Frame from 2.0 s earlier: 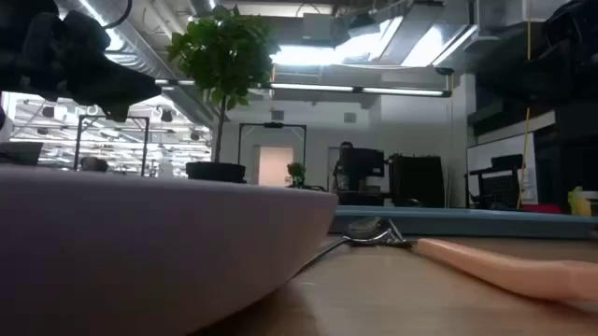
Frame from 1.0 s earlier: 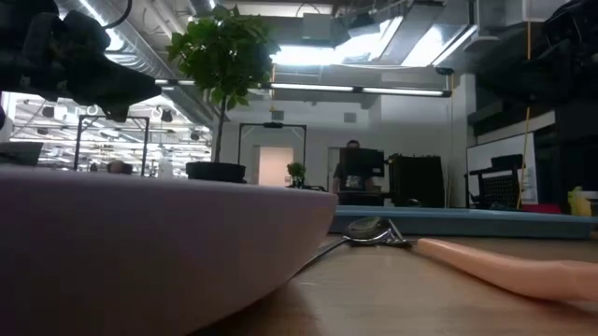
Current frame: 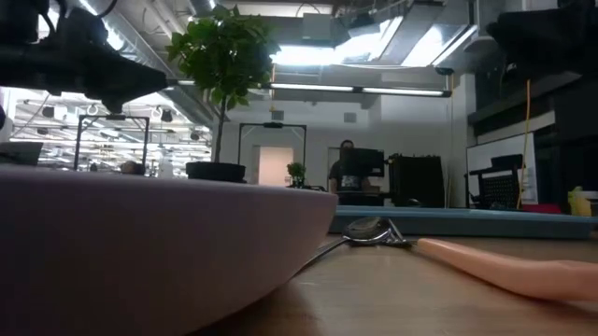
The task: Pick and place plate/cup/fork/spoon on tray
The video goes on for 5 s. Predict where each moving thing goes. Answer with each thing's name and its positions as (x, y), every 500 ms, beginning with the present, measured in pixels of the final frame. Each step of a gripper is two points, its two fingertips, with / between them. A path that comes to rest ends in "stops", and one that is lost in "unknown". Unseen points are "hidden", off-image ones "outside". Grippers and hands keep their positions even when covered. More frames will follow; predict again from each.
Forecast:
beige cup: hidden hidden hidden hidden hidden hidden hidden hidden (174, 32) (291, 112) (272, 156)
robot's left gripper: (165, 84)/(164, 79) (151, 66)/(154, 59) (136, 9)/outside outside outside outside outside outside (165, 35)/(165, 35) (280, 106)/(280, 106) (265, 152)/(265, 152)
robot's right gripper: (489, 22)/(479, 30) (476, 19)/(474, 26) outside outside outside/(494, 9) outside/(493, 12) outside/(493, 12) (507, 0)/(493, 12) (506, 3)/(492, 15) (506, 7)/(491, 20) (501, 38)/(488, 51)

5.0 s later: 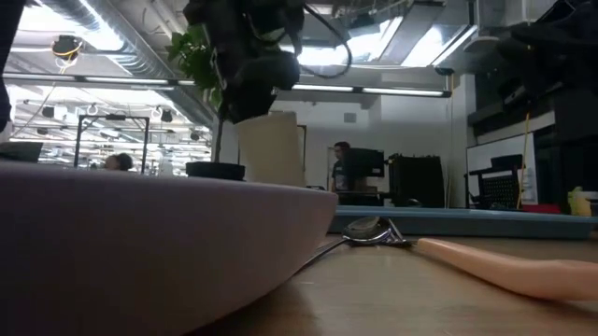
beige cup: (272, 156) (272, 163) (272, 170) stops
robot's left gripper: (265, 152)/(265, 152) (260, 164)/(261, 163) (260, 136)/(262, 136) (209, 69)/(208, 62) (115, 19)/(103, 14) (50, 39)/(33, 38) (68, 83)/(56, 81) (103, 80)/(94, 75) (113, 62)/(103, 59) (121, 66)/(113, 64) (122, 66)/(114, 64)
robot's right gripper: (501, 38)/(488, 51) (501, 38)/(488, 51) (501, 44)/(488, 57) (501, 47)/(488, 60) outside outside outside (369, 69)/(377, 84) (406, 148)/(419, 155) (384, 180)/(404, 188) (366, 231)/(384, 235)

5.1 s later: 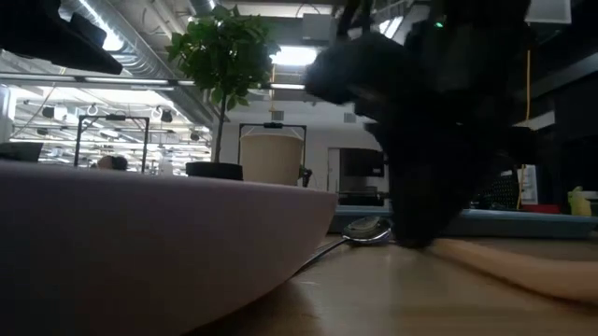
fork with peach handle: (520, 266) (570, 249) (591, 243) (591, 243) (591, 243) hidden hidden hidden hidden hidden (592, 226)
metal spoon: (336, 245) (336, 245) (336, 245) (346, 246) (396, 252) (593, 239) stops
robot's right gripper: (383, 242)/(401, 244) (535, 226)/(553, 223) (341, 138)/(353, 141) (321, 211)/(332, 208) (369, 256)/(376, 249) outside outside outside outside outside outside

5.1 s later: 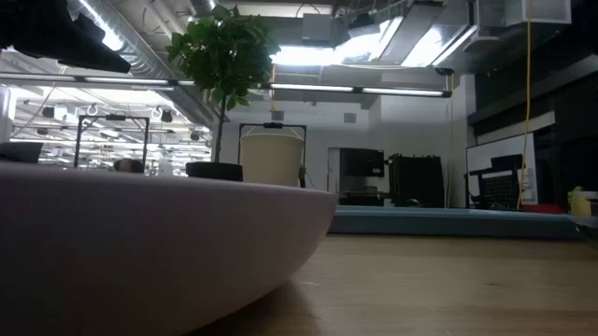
fork with peach handle: (592, 226) (553, 106) (500, 118) (476, 133) (463, 151) (481, 174) (499, 197) (509, 211) hidden hidden hidden
robot's right gripper: outside (536, 118)/(543, 118) (480, 118)/(485, 118) (449, 131)/(454, 130) (435, 147)/(439, 146) (473, 201)/(478, 200) (477, 219)/(485, 218) (470, 218)/(480, 217) (463, 214)/(473, 214) (429, 211)/(438, 214) (441, 163)/(440, 175)

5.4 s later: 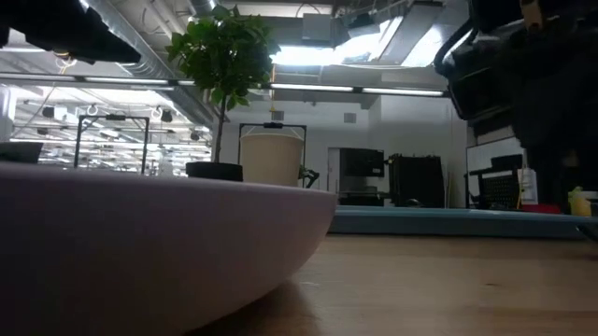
metal spoon: (592, 234) (592, 234) (592, 234) (592, 234) (592, 234) (592, 234) (592, 234) (585, 240) (585, 236) (538, 201) (438, 88)
robot's left gripper: (140, 54)/(136, 51) (149, 61)/(147, 59) stops
robot's right gripper: (508, 151)/(514, 169) outside outside outside outside outside outside outside outside (530, 190)/(531, 190) (410, 88)/(410, 88)

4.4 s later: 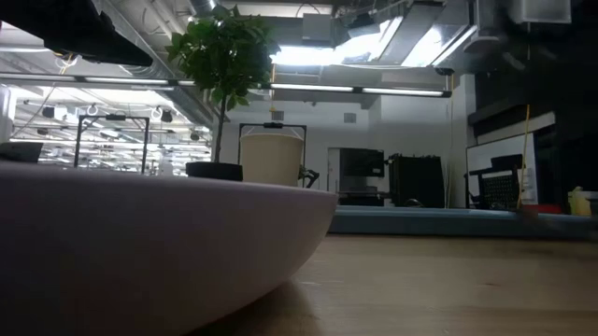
metal spoon: (565, 233) (428, 71) (474, 149) (492, 185) hidden hidden hidden hidden hidden hidden hidden
robot's right gripper: outside (411, 73)/(411, 73) (461, 157)/(461, 157) (483, 199)/(483, 199) (484, 217)/(486, 217) (481, 217)/(489, 216) (396, 173)/(403, 176) (360, 5)/(360, 22) (486, 65)/(471, 76) (523, 42)/(507, 51) (522, 55)/(508, 62)

